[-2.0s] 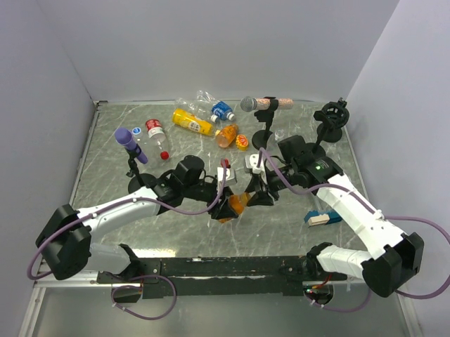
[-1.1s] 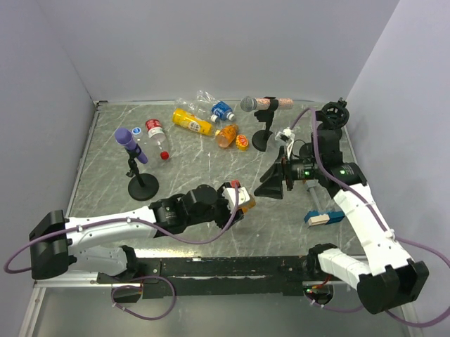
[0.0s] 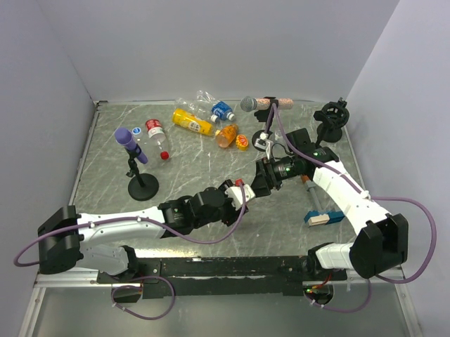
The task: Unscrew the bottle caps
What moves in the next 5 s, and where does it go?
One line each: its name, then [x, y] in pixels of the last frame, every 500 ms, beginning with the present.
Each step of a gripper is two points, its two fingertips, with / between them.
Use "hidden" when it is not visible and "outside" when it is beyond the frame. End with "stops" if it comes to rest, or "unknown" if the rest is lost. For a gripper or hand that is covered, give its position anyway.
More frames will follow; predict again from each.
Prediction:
robot's left gripper: [235, 194]/[244, 209] [236, 193]/[245, 208] [236, 198]/[243, 213] [238, 207]/[242, 222] [239, 208]/[242, 224] [238, 208]/[241, 223] [235, 206]/[240, 221] [236, 199]/[242, 215] [237, 198]/[244, 214] [238, 200]/[244, 216] [237, 213]/[238, 228]
robot's right gripper: [245, 197]/[251, 192] [247, 196]/[250, 193] [246, 202]/[249, 197] [249, 211]/[247, 201] [250, 213]/[248, 202] [253, 210]/[254, 190] [256, 202]/[259, 186] [251, 204]/[255, 195] [250, 203]/[253, 198] [251, 204]/[252, 200] [251, 217]/[249, 208]

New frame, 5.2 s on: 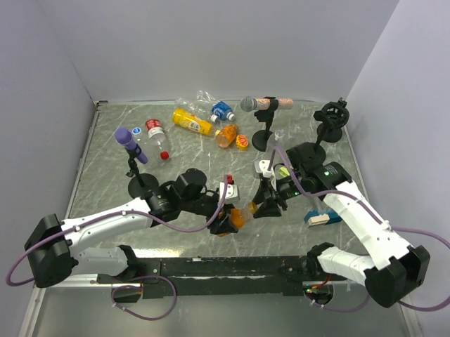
small orange juice bottle: [234, 220] [226, 217] [212, 207] [204, 202] [202, 201] [202, 202] [206, 205] [217, 207] [239, 217] [247, 216] [251, 216]
orange bottle cap: [253, 208] [258, 202] [279, 194] hidden hidden [293, 201] [293, 203] [293, 203] [293, 203] hidden hidden
robot's left gripper: [237, 215]/[238, 230] [228, 211]/[231, 227] [215, 199]/[221, 215] [206, 193]/[213, 210] [202, 194]/[209, 211] [202, 195]/[209, 211] [206, 198]/[212, 214] [219, 202]/[225, 217] [244, 212]/[249, 228] [250, 212]/[254, 228] [253, 212]/[257, 227]
robot's right gripper: [253, 216]/[251, 204] [254, 208]/[254, 197] [281, 201]/[288, 194] [288, 203]/[295, 197] [290, 205]/[298, 199] [286, 208]/[301, 197] [278, 206]/[291, 190] [266, 214]/[267, 189] [266, 224]/[263, 199] [263, 228]/[258, 203] [262, 227]/[257, 206]

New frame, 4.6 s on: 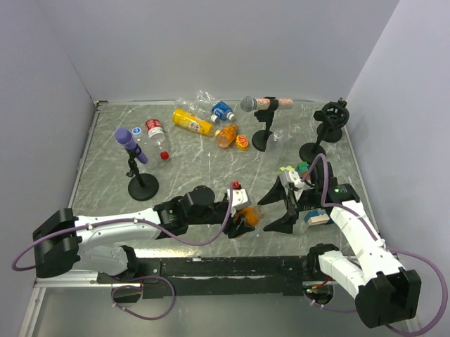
small orange juice bottle: [248, 216] [252, 216] [253, 216] [252, 216] [252, 214] [260, 202] [270, 190] [287, 182] [296, 181] stops
robot's left gripper: [250, 212]/[254, 228] [253, 212]/[258, 227] [253, 212]/[258, 228] [253, 212]/[258, 228] [248, 203]/[258, 226] [237, 199]/[249, 222] [212, 193]/[227, 217] [202, 199]/[215, 223] stops
robot's right gripper: [263, 228]/[258, 204] [261, 227]/[256, 206] [260, 223]/[257, 209] [259, 220]/[257, 209] [260, 218]/[257, 207] [262, 214]/[261, 203] [272, 198]/[276, 188] [290, 180]/[298, 173] [298, 178]/[306, 173] [297, 179]/[307, 172] [295, 177]/[309, 168]

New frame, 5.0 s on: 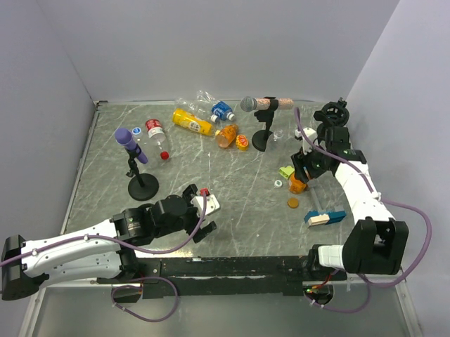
small orange juice bottle: [226, 136] [226, 136] [226, 136] [226, 136] [226, 136] [226, 136] [226, 136] [226, 136] [227, 137] [223, 143] [214, 157]
robot's left gripper: [201, 201]/[214, 225] [198, 195]/[212, 218] [200, 153]/[222, 159] [201, 147]/[223, 150] [182, 143]/[206, 149] [185, 125]/[208, 131] [208, 124]/[227, 125] [215, 133]/[231, 133] [218, 139]/[233, 141] [212, 146]/[226, 148] [196, 159]/[210, 164]
robot's right gripper: [295, 177]/[309, 168] [291, 173]/[306, 161] [275, 195]/[283, 175] stops

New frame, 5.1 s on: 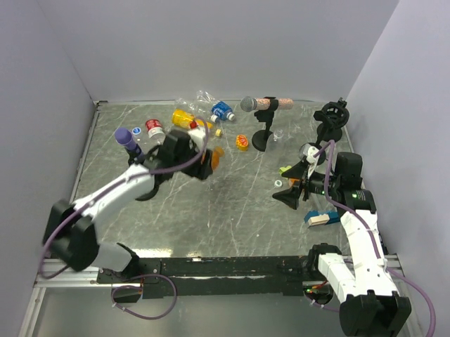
small orange juice bottle: [212, 159] [242, 189] [255, 183] [255, 190] [255, 194] [255, 194] [257, 194] stops
robot's left gripper: [199, 165]/[212, 172] [229, 190]/[236, 206] [243, 176]/[249, 194] [243, 183]/[248, 202] [243, 186]/[248, 205] [243, 186]/[248, 204] [245, 186]/[250, 204] [246, 186]/[250, 204] [244, 180]/[252, 205] [255, 184]/[260, 209] [254, 190]/[257, 207]
robot's right gripper: [273, 194]/[282, 174] [268, 199]/[270, 183] [269, 198]/[270, 182] [269, 196]/[271, 181] [269, 194]/[271, 181] [268, 192]/[269, 186] [268, 195]/[269, 184] [268, 193]/[268, 186] stops

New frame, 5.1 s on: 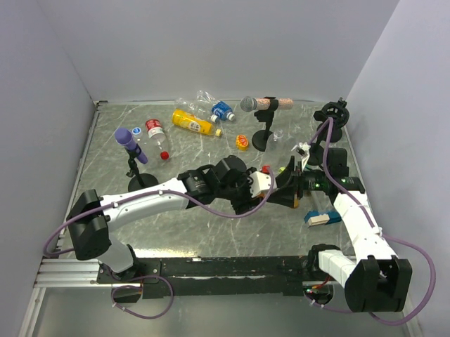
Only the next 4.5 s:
small orange juice bottle: [259, 194] [256, 195] hidden [247, 211] [245, 212] [241, 209] [240, 206] [240, 206] [238, 206] [235, 207]
robot's left gripper: [252, 191]/[256, 208] [246, 194]/[250, 212] [246, 190]/[251, 207] [245, 200]/[247, 218] [243, 209]/[243, 227] [237, 206]/[241, 224] [239, 198]/[245, 216] [239, 198]/[245, 216] [238, 204]/[242, 222] [235, 205]/[236, 222]
robot's right gripper: [266, 198]/[268, 184] [264, 195]/[265, 184] [262, 196]/[262, 191] [260, 210]/[260, 202] [260, 219]/[259, 208] [255, 204]/[257, 190] [253, 203]/[254, 197] [253, 201]/[253, 198] [251, 210]/[250, 203] [245, 209]/[243, 197]

